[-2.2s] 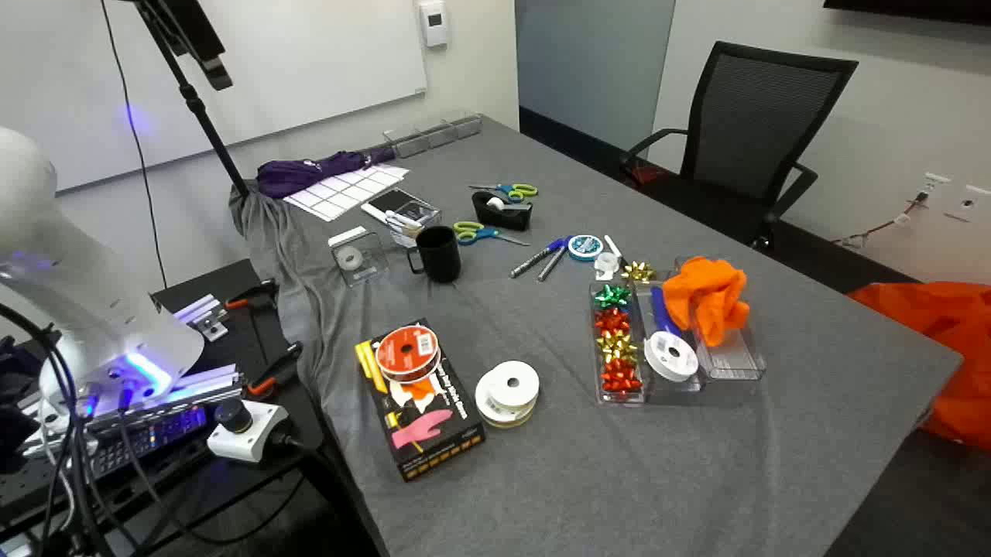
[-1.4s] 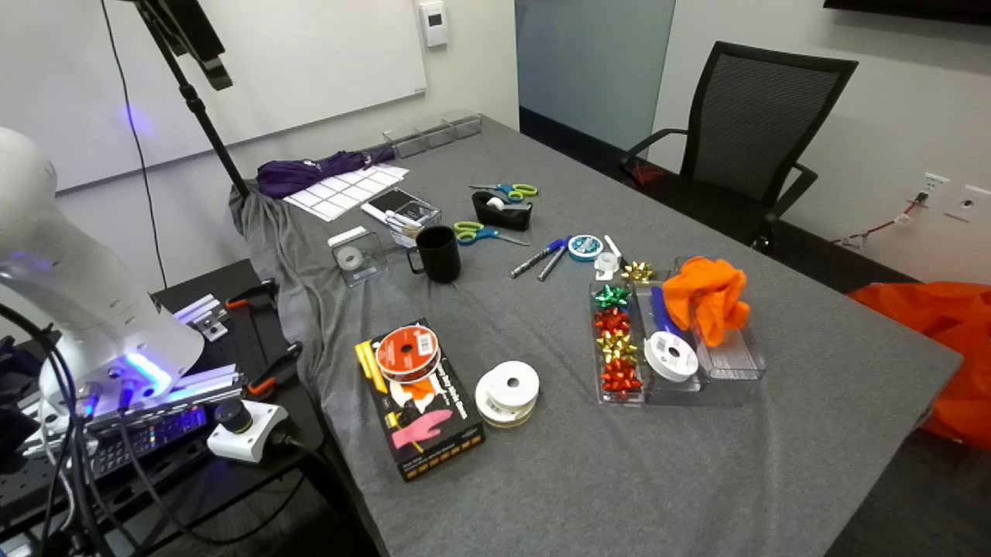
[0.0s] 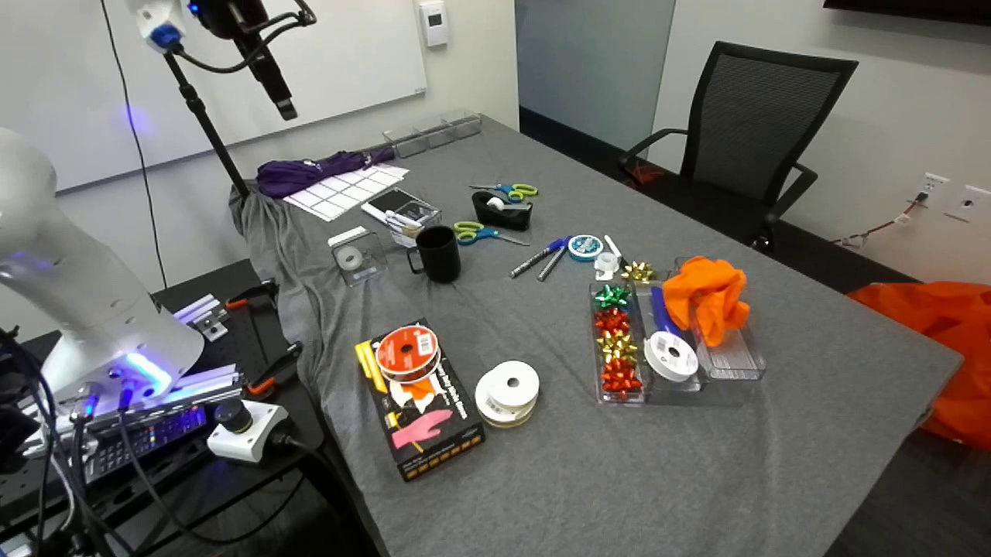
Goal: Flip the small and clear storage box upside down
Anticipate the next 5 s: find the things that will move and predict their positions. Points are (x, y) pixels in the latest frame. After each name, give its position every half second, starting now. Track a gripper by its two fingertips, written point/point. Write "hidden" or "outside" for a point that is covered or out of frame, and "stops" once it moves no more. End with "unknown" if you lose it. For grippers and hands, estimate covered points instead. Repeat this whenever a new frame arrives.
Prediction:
gripper: (290, 116)/(270, 87) (309, 135)/(300, 106) (313, 138)/(305, 110) (315, 139)/(300, 120) (331, 149)/(304, 141) (337, 150)/(305, 150) (347, 146)/(316, 146) (351, 168)/(315, 168) (353, 185)/(313, 190) (357, 190)/(317, 200) (355, 196)/(317, 207)

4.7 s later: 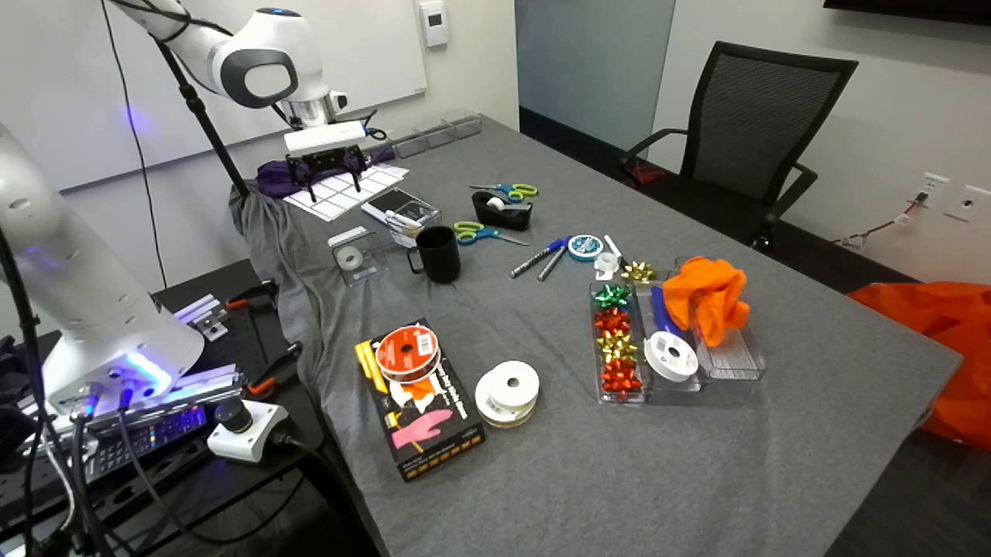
small clear storage box: (358, 257) (358, 257) (358, 257) (358, 257) (360, 261) (361, 266) (364, 265) (376, 272) (387, 285) stops
small white tape roll: (350, 258) (350, 258) (350, 258) (350, 259) (352, 264) (352, 269) (357, 270) (375, 288) stops
gripper: (356, 190)/(317, 200) (355, 203)/(321, 214) (348, 226)/(334, 231) (344, 235)/(344, 235) (351, 242)/(351, 242) (347, 250)/(347, 250) (350, 238)/(350, 238) (356, 251)/(356, 251) (350, 257)/(350, 257) (335, 243)/(335, 243) (330, 216)/(315, 224)

